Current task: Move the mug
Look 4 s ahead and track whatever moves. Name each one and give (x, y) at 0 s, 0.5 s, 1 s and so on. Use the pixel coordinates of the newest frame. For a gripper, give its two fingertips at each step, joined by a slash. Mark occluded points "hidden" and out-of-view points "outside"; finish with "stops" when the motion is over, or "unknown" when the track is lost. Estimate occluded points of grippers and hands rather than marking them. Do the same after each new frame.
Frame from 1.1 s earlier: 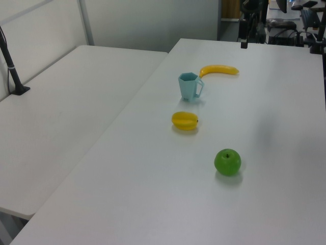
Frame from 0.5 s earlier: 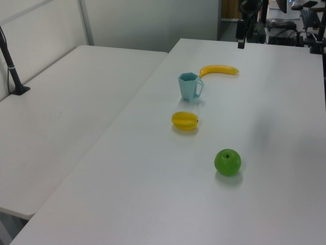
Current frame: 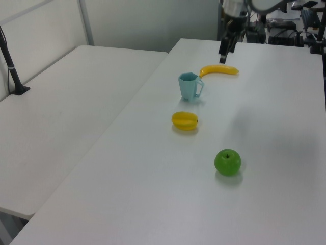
light blue hexagonal mug: (190, 87) (190, 87) (190, 87) (190, 86) (200, 85) (223, 92) (233, 102) stops
gripper: (230, 53)/(222, 63) (210, 75)/(203, 85) (203, 84)/(197, 92) (201, 89)/(198, 92) (208, 84)/(205, 87) (240, 94)/(238, 97) (246, 101)/(243, 107) (261, 94)/(256, 108) (259, 55)/(252, 68)

